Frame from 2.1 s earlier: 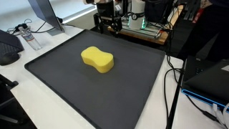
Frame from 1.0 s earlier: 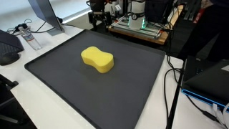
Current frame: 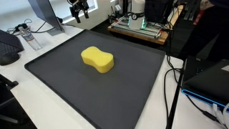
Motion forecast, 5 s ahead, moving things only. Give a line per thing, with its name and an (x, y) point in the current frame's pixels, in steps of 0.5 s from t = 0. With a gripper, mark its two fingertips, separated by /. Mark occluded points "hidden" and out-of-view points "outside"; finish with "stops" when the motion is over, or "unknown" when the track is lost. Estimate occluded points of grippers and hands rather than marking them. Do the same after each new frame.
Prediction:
gripper: (80, 23)/(87, 19) (73, 26)/(80, 23) (71, 26)/(80, 25) (68, 32)/(79, 33) (73, 34)/(84, 35) (79, 34)/(88, 37) (88, 34)/(93, 38) (95, 32)/(100, 36) (91, 37)/(95, 41) (89, 43)/(93, 47) (88, 48)/(91, 50)

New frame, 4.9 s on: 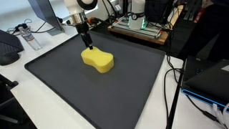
gripper: (88, 47)/(92, 49) (89, 52)/(91, 54) (90, 54)/(92, 56) (90, 55)/(91, 55) (92, 55)/(93, 55) (95, 55)/(95, 55) (94, 55)/(95, 55) (93, 55)/(94, 55) (92, 50)/(94, 52) (91, 45)/(95, 49) (93, 38)/(97, 45)

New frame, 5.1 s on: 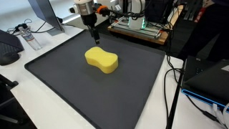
gripper: (93, 37)/(97, 44) (89, 36)/(95, 44) (89, 42)/(94, 50) (91, 46)/(96, 55) (88, 45)/(92, 52) (86, 43)/(88, 50) (83, 47)/(82, 53) (80, 48)/(79, 53) (82, 52)/(81, 54) (87, 50)/(86, 49) (90, 47)/(90, 45)

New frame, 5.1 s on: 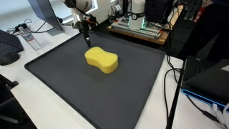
gripper: (90, 47)/(90, 44) (92, 47)/(92, 45) (93, 43)/(93, 43) (98, 40)/(100, 42) (103, 41)/(108, 44) (103, 41)/(109, 45) (99, 41)/(106, 45) (93, 39)/(100, 44) (90, 31)/(100, 37) (93, 22)/(105, 26) (85, 32)/(96, 39)

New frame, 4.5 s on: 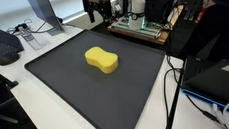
gripper: (93, 22)/(105, 27) (85, 33)/(95, 39) (74, 40)/(82, 47) (78, 50)/(89, 58) (93, 56)/(107, 64) (103, 57)/(118, 66) (104, 56)/(120, 66) (121, 63)/(136, 72) (121, 55)/(132, 66) (118, 45)/(129, 55) (118, 41)/(129, 50)

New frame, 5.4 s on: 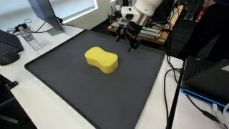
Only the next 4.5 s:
gripper: (118, 42)/(128, 51) (111, 45)/(121, 53) (106, 47)/(117, 53) (106, 50)/(116, 55) (106, 53)/(116, 58) (106, 56)/(113, 59) (109, 58)/(111, 59) stops

